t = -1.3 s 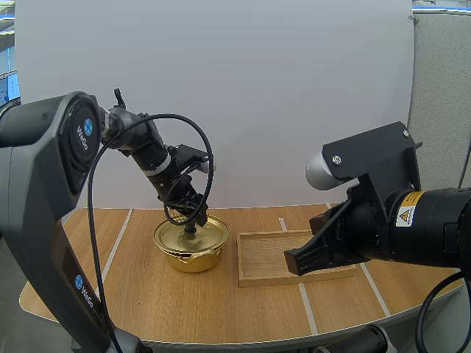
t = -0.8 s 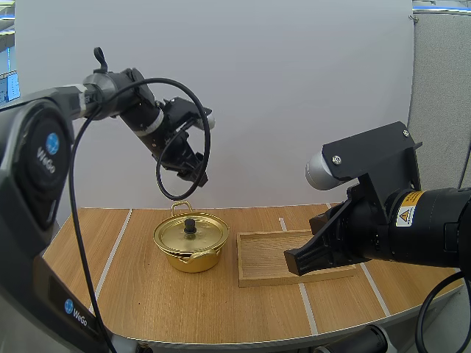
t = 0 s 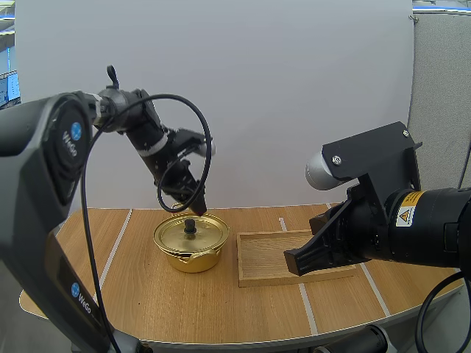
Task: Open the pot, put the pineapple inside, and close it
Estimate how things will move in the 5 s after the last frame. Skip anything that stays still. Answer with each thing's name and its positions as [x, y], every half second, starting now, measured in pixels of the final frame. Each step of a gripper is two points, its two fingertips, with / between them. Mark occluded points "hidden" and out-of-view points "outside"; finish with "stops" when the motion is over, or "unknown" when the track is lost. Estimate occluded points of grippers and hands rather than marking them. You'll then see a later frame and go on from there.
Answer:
left gripper: [202, 214]/[186, 202] [200, 231]/[186, 218] [195, 234]/[188, 227] [201, 230]/[194, 224] [196, 229]/[190, 224] [193, 227]/[189, 222] [192, 222]/[188, 218] [196, 228]/[188, 220] [200, 233]/[188, 221] [201, 220]/[186, 207] [195, 164]/[178, 156]

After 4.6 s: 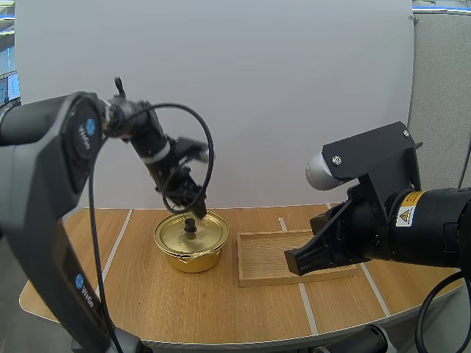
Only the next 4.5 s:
left gripper: [202, 218]/[185, 204] [193, 151]/[177, 144] [169, 118]/[144, 122] [157, 203]/[115, 199] [155, 293]/[92, 283] [169, 258]/[79, 258] [176, 253]/[79, 256] [180, 268]/[89, 269] [183, 283]/[99, 282] [185, 289]/[103, 287]
right gripper: [290, 263]/[313, 226] [294, 263]/[317, 226] [295, 263]/[319, 225] [294, 262]/[320, 224] [292, 260]/[321, 222] [292, 237]/[325, 195] [288, 241]/[328, 202] [283, 263]/[331, 232] [278, 285]/[334, 262] [276, 294]/[335, 274]

